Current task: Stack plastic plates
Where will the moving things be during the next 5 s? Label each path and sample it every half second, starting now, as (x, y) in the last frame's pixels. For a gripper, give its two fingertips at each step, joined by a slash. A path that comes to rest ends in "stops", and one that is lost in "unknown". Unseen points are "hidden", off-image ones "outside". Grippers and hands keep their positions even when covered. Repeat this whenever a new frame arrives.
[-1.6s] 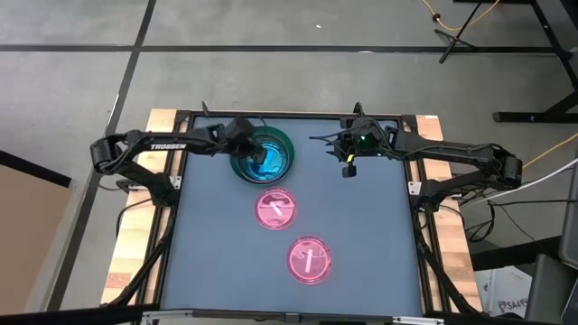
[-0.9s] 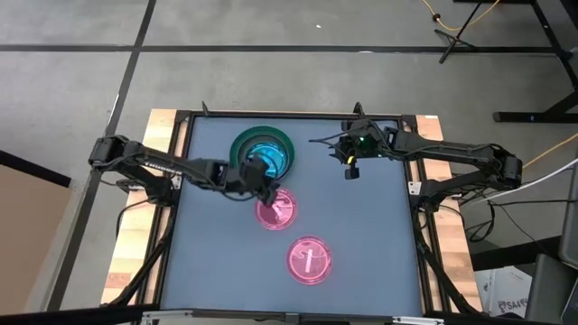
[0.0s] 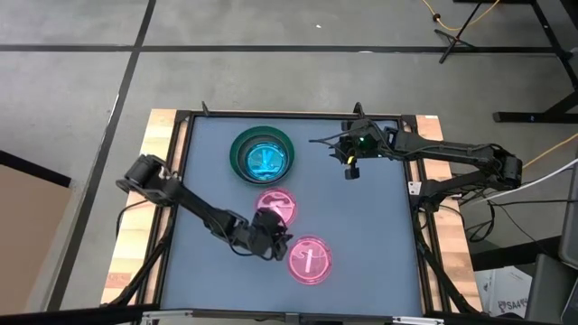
robot's left gripper: (288, 229)/(293, 236) (294, 241)/(299, 248) (291, 242)/(295, 249) (287, 247)/(292, 253) (287, 252)/(292, 258) (287, 255)/(292, 260) (288, 252)/(294, 256) (289, 251)/(294, 254) stops

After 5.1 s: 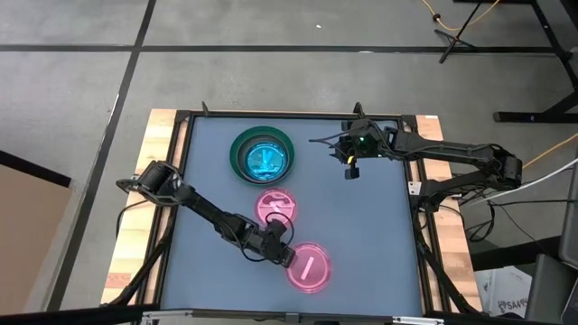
translucent pink plastic plate: (308, 267) (300, 260) (286, 223) (278, 183) (268, 152) (260, 156) (263, 161) (263, 161) (266, 160) stops
robot's left gripper: (291, 253)/(291, 253) (285, 249)/(285, 249) (269, 212)/(269, 212) (261, 171)/(261, 171) (252, 142)/(252, 142) (243, 147)/(243, 147) (248, 155)/(248, 155) stops
robot's right gripper: (330, 154)/(330, 149) (330, 154)/(330, 148) (330, 154)/(330, 148) (330, 154)/(330, 148) (328, 157)/(328, 151) (325, 159)/(324, 154) (318, 154)/(319, 149) stops

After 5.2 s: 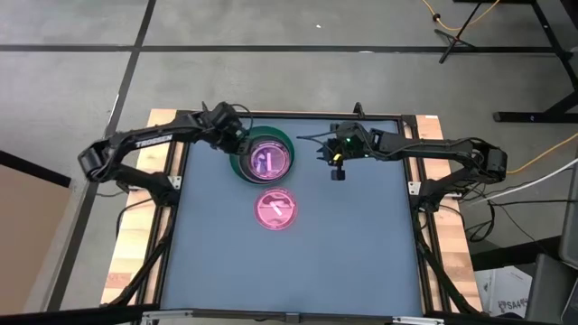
robot's left gripper: (247, 152)/(250, 153) (254, 161)/(256, 164) (257, 172)/(259, 176) stops
robot's right gripper: (318, 157)/(318, 152) (314, 172)/(313, 167) (298, 186)/(298, 181) (296, 194)/(297, 189) (296, 196)/(297, 192) (297, 198)/(298, 194) (294, 203)/(296, 199) (293, 205)/(294, 201) (290, 202)/(292, 199) stops

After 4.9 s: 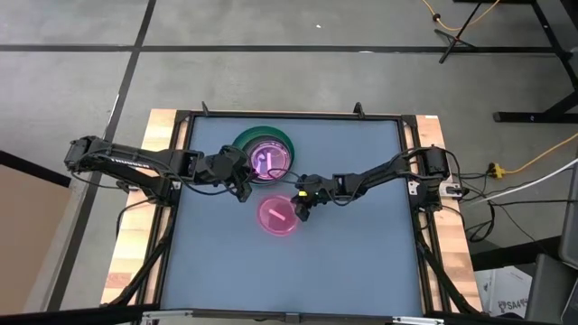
translucent pink plastic plate: (277, 215) (279, 217) (278, 214) (278, 207) (275, 199) (271, 185) (269, 172) (270, 163) stops
robot's right gripper: (291, 200)/(292, 200) (291, 199)/(291, 199) (286, 193)/(286, 193) (287, 187)/(287, 187) (284, 179)/(284, 179) (279, 169)/(279, 169) (278, 147)/(278, 147) (283, 134)/(283, 134) (281, 142)/(281, 142) stops

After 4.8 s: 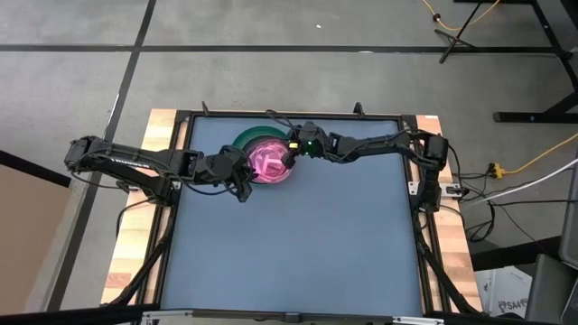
robot's left gripper: (256, 171)/(258, 174) (256, 171)/(258, 174) (256, 171)/(258, 175) (256, 171)/(258, 175) (256, 171)/(258, 174) (261, 181)/(263, 185) (270, 191)/(272, 195) (270, 179)/(272, 182) (271, 176)/(273, 179) (257, 153)/(259, 157) (223, 139)/(224, 144)
robot's right gripper: (282, 140)/(282, 140) (280, 143)/(280, 143) (281, 144)/(283, 141) (288, 145)/(289, 143) (284, 150)/(285, 148) (280, 153)/(281, 151) (278, 148)/(279, 146) (279, 136)/(279, 133) (295, 126)/(296, 123) (336, 120)/(337, 117) (380, 121)/(381, 117)

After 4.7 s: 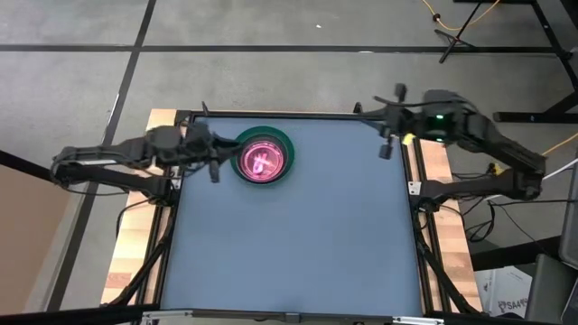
robot's left gripper: (243, 144)/(245, 148) (214, 140)/(215, 145) (199, 151)/(200, 156) (209, 165)/(209, 170) (223, 175)/(222, 180) (230, 179)/(229, 184) stops
robot's right gripper: (355, 119)/(356, 115) (391, 127)/(392, 124) (403, 143)/(404, 140) (395, 153)/(396, 149) (372, 163)/(373, 159) (364, 167)/(365, 164) (360, 172)/(361, 169) stops

